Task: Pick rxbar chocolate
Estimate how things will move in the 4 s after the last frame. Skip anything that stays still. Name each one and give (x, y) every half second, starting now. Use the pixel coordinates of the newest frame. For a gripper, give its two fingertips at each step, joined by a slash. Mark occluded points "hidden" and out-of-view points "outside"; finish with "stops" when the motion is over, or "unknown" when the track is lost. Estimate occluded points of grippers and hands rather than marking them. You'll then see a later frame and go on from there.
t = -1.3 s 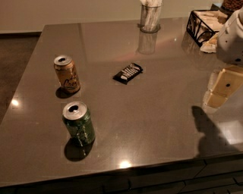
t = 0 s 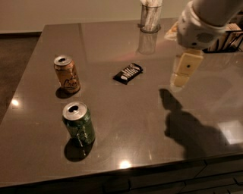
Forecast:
black chocolate RXBAR: (128, 74) (128, 74) (128, 74) (128, 74) (128, 74) (128, 73) (129, 71) (129, 68) (130, 61)
robot gripper: (175, 89)/(166, 37) (160, 87)/(149, 42) (145, 85)/(131, 46) (134, 84)/(117, 52) (132, 86)/(117, 58) (132, 84)/(119, 62) (130, 78)/(122, 63) (129, 73)/(124, 63) (130, 66)/(124, 57)

